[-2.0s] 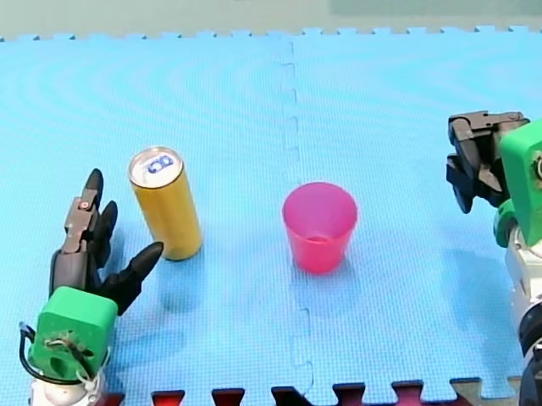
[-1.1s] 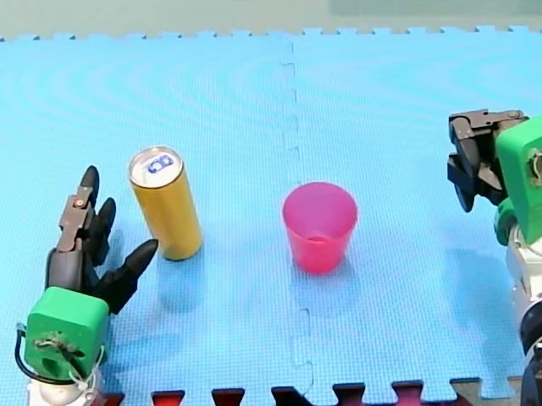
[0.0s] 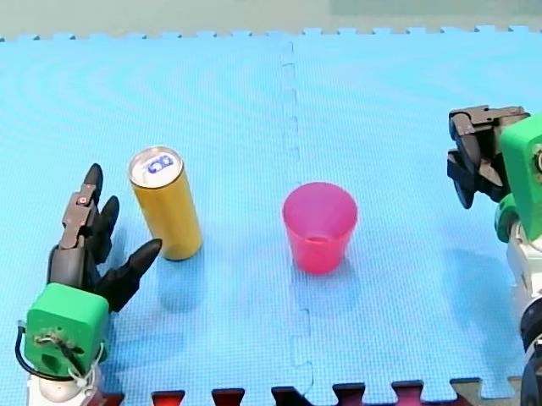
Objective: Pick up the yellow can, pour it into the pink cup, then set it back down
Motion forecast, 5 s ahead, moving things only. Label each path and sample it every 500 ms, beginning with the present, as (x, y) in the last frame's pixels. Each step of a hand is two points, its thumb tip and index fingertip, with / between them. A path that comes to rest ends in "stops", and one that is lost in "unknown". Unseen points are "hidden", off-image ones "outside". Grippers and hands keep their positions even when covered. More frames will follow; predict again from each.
left robot hand: (160, 241)/(97, 165) (163, 244)/(99, 164) (172, 248)/(106, 163) (178, 251)/(115, 163) (182, 250)/(123, 163) (186, 247)/(128, 163) (186, 244)/(131, 162) (185, 238)/(138, 165) (185, 232)/(141, 162) (190, 227)/(144, 160) (193, 222)/(145, 154)
right robot hand: (458, 156)/(475, 173) (459, 156)/(476, 172) (460, 155)/(477, 171) (461, 154)/(478, 171) (463, 154)/(480, 171) (467, 154)/(484, 171) (468, 154)/(486, 171) (466, 154)/(484, 172) (465, 156)/(482, 174) (466, 158)/(483, 176) (467, 161)/(484, 179)

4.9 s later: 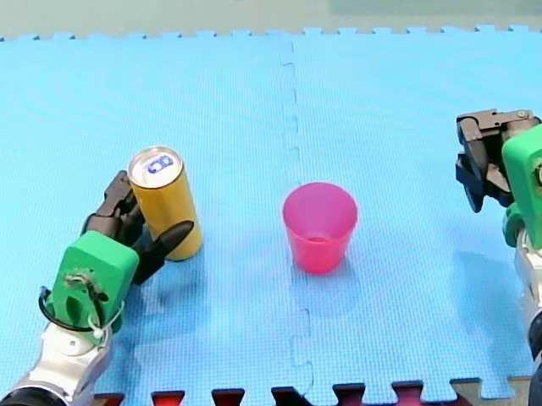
yellow can: (167, 206) (167, 206) (167, 206) (167, 206) (169, 204) (154, 197) (151, 195) (152, 194) (161, 187) (179, 186) (196, 185)
left robot hand: (192, 223)/(145, 155) (195, 219)/(147, 151) (196, 216)/(150, 150) (197, 213)/(152, 149) (196, 202)/(155, 140) (182, 189)/(144, 150) (179, 187)/(142, 151) (180, 187)/(144, 149) (189, 182)/(155, 138) (207, 182)/(173, 133) (224, 182)/(190, 128)
right robot hand: (467, 161)/(484, 178) (466, 162)/(484, 180) (465, 162)/(482, 180) (463, 162)/(481, 181) (462, 163)/(479, 182) (459, 168)/(477, 187) (458, 168)/(476, 187) (455, 169)/(473, 188) (452, 170)/(470, 190) (449, 170)/(467, 190) (446, 171)/(465, 190)

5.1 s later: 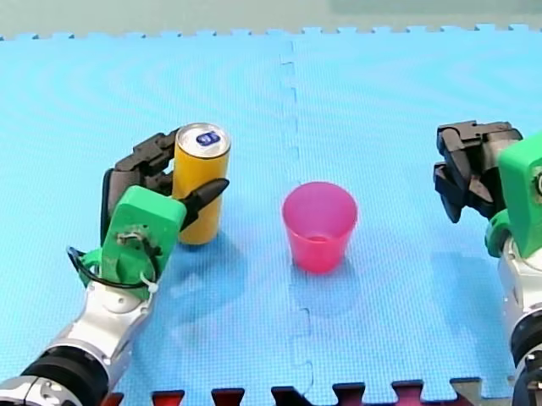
yellow can: (200, 184) (201, 180) (203, 176) (194, 124) (206, 128) (217, 142) (227, 158) (232, 162) (232, 161) (232, 152) (243, 136)
left robot hand: (228, 182)/(194, 127) (229, 179)/(196, 121) (231, 175)/(199, 116) (217, 119)/(180, 62) (231, 128)/(196, 62) (243, 145)/(212, 78) (256, 165)/(229, 96) (265, 177)/(240, 105) (265, 180)/(243, 106) (266, 172)/(246, 95) (278, 158)/(259, 75)
right robot hand: (445, 171)/(464, 190) (443, 171)/(462, 190) (443, 171)/(462, 190) (444, 169)/(463, 189) (443, 169)/(463, 188) (440, 170)/(460, 189) (437, 171)/(457, 190) (434, 170)/(454, 190) (433, 169)/(453, 189) stops

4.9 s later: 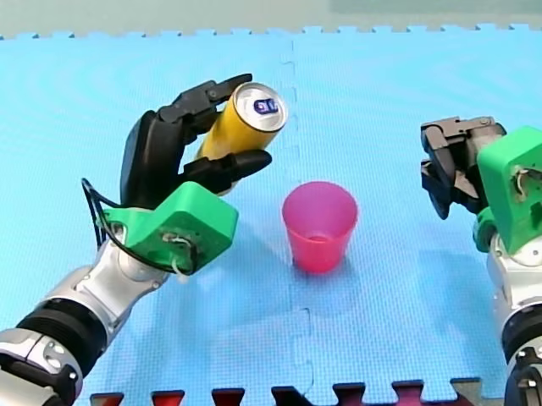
yellow can: (237, 138) (258, 131) (259, 140) (253, 147) (246, 149) (242, 149) (237, 149) (235, 147) (232, 146) stops
left robot hand: (271, 157)/(252, 76) (298, 159)/(281, 73) (296, 173)/(287, 87) (289, 184)/(287, 98) (282, 186)/(281, 101) (274, 187)/(280, 103) (268, 189)/(278, 106) (263, 187)/(276, 105) (257, 186)/(274, 107) (254, 185)/(273, 107) (259, 181)/(267, 99)

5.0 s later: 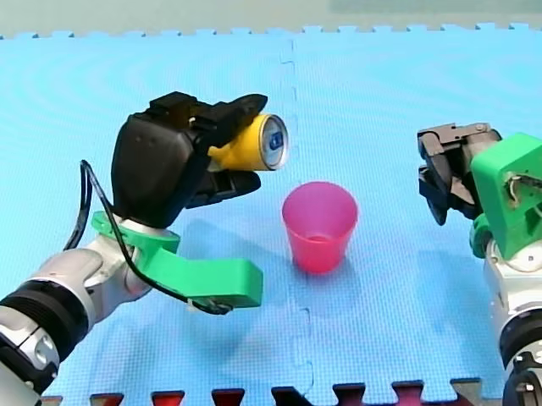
yellow can: (229, 145) (220, 146) (220, 153) (220, 164) (220, 176) (212, 189) (208, 200) (204, 207) (199, 208) (187, 204) (184, 201)
left robot hand: (260, 181)/(267, 98) (257, 174)/(240, 89) (255, 175)/(233, 94) (247, 176)/(222, 102) (240, 177)/(211, 109) (221, 182)/(196, 123) (221, 194)/(194, 134) (225, 207)/(195, 141) (221, 208)/(190, 143) (206, 199)/(173, 138) (206, 198)/(172, 136)
right robot hand: (430, 173)/(450, 191) (432, 173)/(451, 192) (434, 173)/(454, 190) (435, 173)/(455, 191) (436, 173)/(456, 191) (438, 173)/(457, 192) (439, 173)/(458, 192) (440, 173)/(461, 192) (443, 173)/(464, 191) (447, 173)/(468, 192) (451, 172)/(470, 190)

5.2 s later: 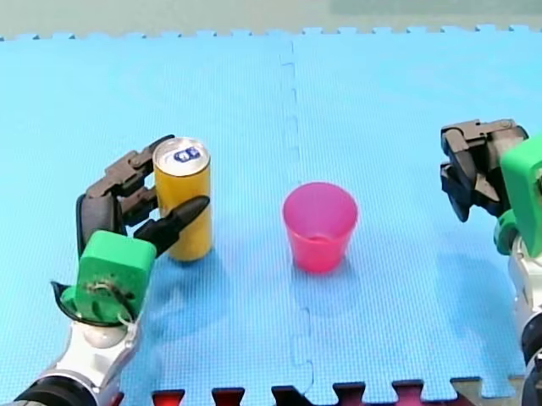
yellow can: (185, 200) (191, 203) (197, 206) (198, 210) (199, 217) (202, 218) (197, 217) (191, 220) stops
left robot hand: (208, 199)/(174, 136) (216, 203)/(179, 140) (223, 204)/(185, 141) (224, 209)/(186, 147) (224, 217)/(185, 155) (230, 220)/(190, 156) (224, 227)/(179, 162) (221, 231)/(168, 156) (217, 231)/(162, 154) (208, 237)/(156, 153) (196, 250)/(150, 161)
right robot hand: (451, 171)/(471, 189) (453, 169)/(473, 188) (455, 169)/(474, 188) (456, 170)/(475, 188) (458, 171)/(478, 189) (460, 170)/(479, 189) (462, 169)/(481, 189) (462, 168)/(481, 188) (462, 169)/(481, 188) (457, 169)/(475, 188) (455, 169)/(473, 189)

